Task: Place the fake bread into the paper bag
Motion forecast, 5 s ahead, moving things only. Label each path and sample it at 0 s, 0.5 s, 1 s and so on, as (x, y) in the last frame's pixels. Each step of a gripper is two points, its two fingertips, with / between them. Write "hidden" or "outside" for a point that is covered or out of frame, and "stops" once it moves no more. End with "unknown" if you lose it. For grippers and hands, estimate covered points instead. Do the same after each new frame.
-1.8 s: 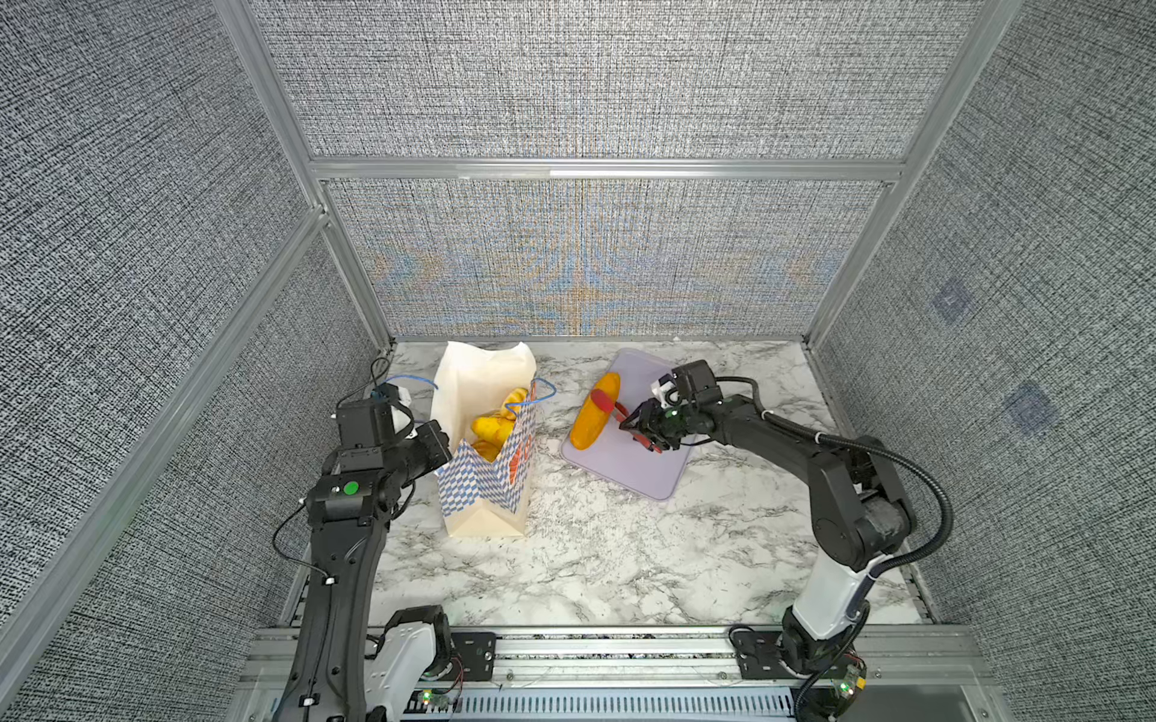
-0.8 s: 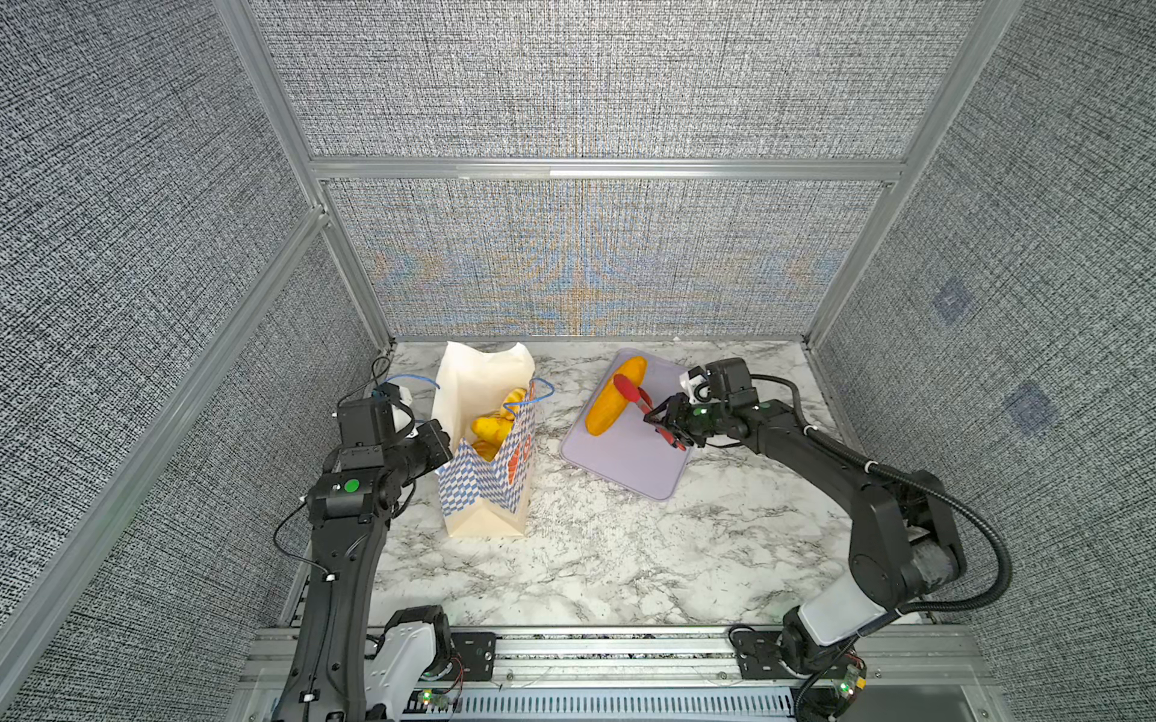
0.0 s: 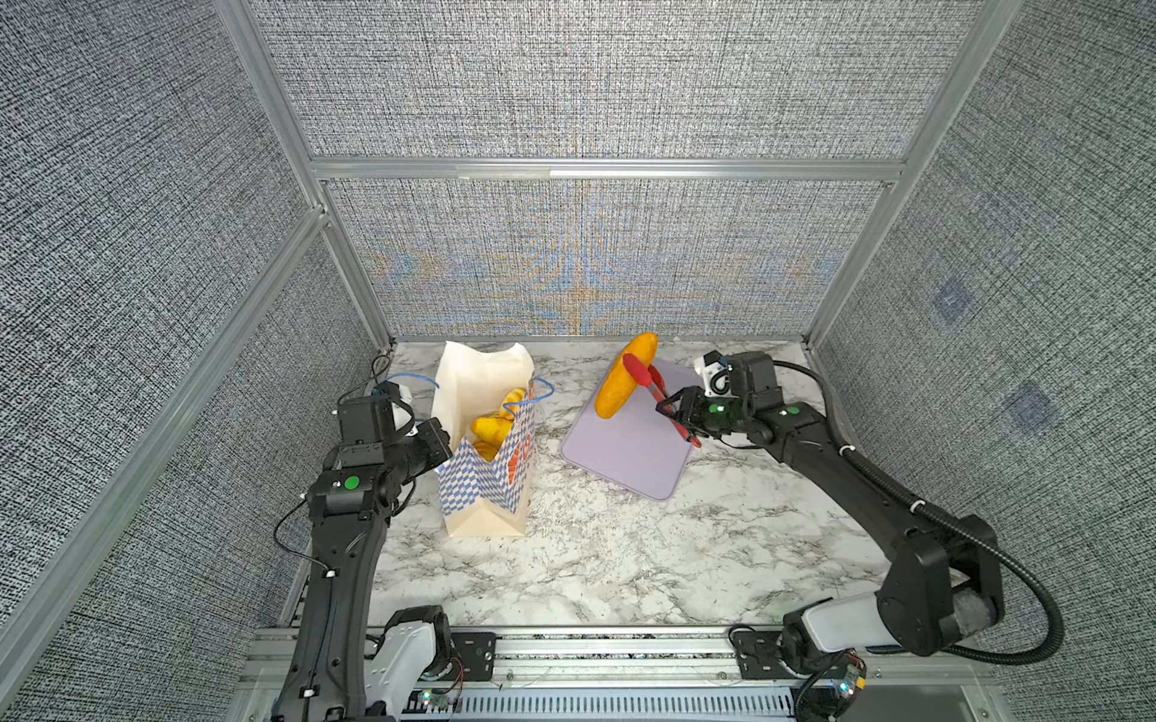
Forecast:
long orange bread loaf: (625, 375) (629, 356) (625, 333) (607, 319) (581, 310) (554, 315) (521, 326) (504, 340) (496, 358) (494, 372) (490, 387)
red tongs: (661, 395) (665, 380) (664, 362) (649, 350) (626, 340) (603, 342) (574, 351) (561, 361) (553, 373) (550, 382) (551, 384)
robot's right gripper: (657, 407)/(668, 414) (661, 394)/(672, 400) (661, 376)/(671, 382) (648, 364)/(657, 370) (626, 355)/(636, 359) (603, 358)/(613, 361) (577, 367)/(587, 368) (563, 375)/(573, 376) (556, 392)/(568, 390) (555, 401)/(568, 398) (551, 402)/(568, 398)

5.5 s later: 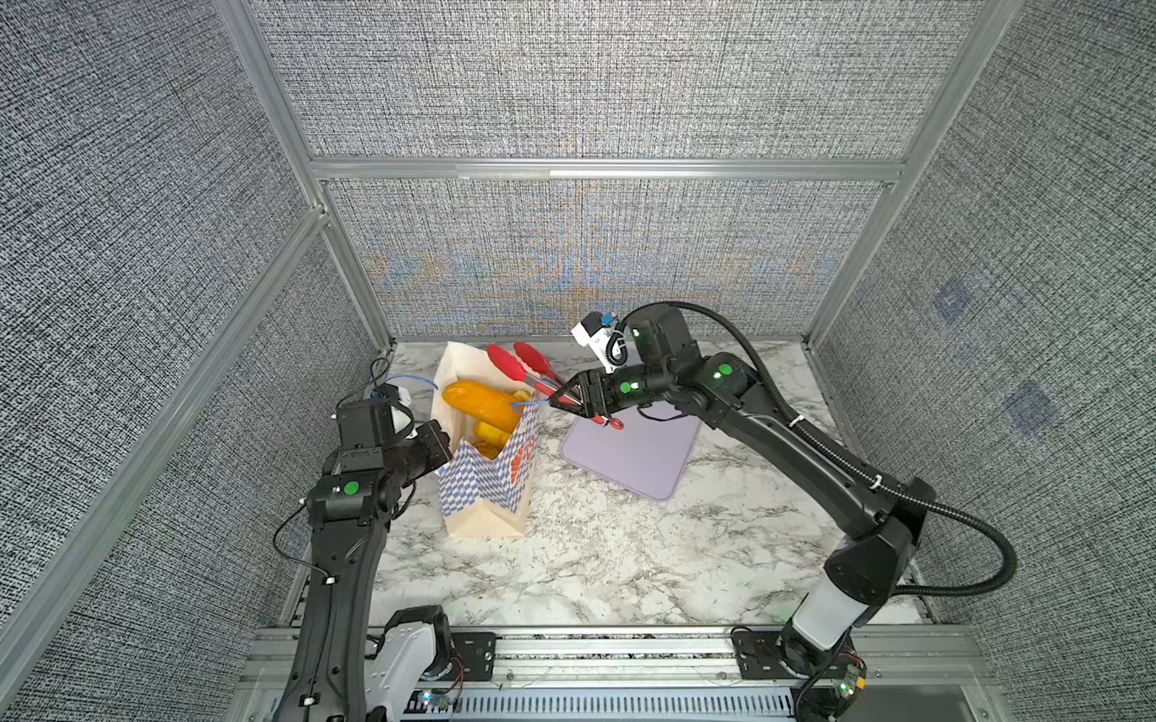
red tongs: (553, 383) (560, 375) (603, 369) (645, 372) (704, 385) (741, 407) (755, 429) (753, 451) (751, 465) stops
robot's left gripper: (448, 436)/(448, 436) (447, 435)/(447, 435) (432, 438)/(460, 424) (416, 424)/(456, 407) (360, 426)/(396, 409) (361, 474)/(382, 456) (373, 479)/(391, 460) (357, 480)/(380, 447) (359, 469)/(380, 437) (355, 469)/(379, 430) (360, 464)/(392, 432)
robot's right gripper: (551, 401)/(568, 397) (559, 393)/(578, 389) (602, 385)/(621, 383) (633, 385)/(653, 386) (698, 396)/(720, 401) (730, 412)/(752, 422) (740, 437)/(764, 446) (740, 455)/(766, 462) (734, 475)/(764, 485) (738, 469)/(774, 482) (763, 428)/(806, 441)

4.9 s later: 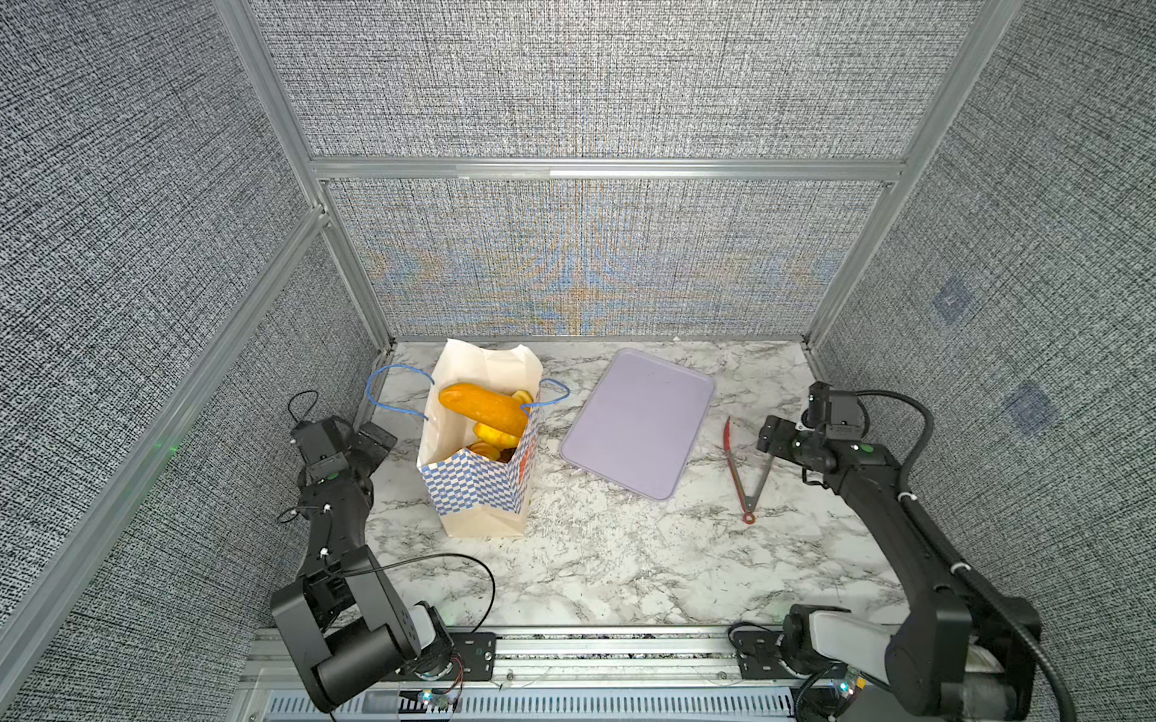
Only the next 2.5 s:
blue checkered paper bag: (480, 440) (483, 440) (487, 440) (501, 443) stops
robot's left gripper: (354, 469)/(382, 433) (380, 462)/(421, 441) (394, 449)/(437, 434) (411, 446)/(455, 438) stops
robot's right gripper: (761, 433)/(803, 447) (771, 433)/(812, 440) (747, 447)/(791, 451) (735, 445)/(780, 444) (722, 432)/(763, 430) (719, 437)/(761, 435)

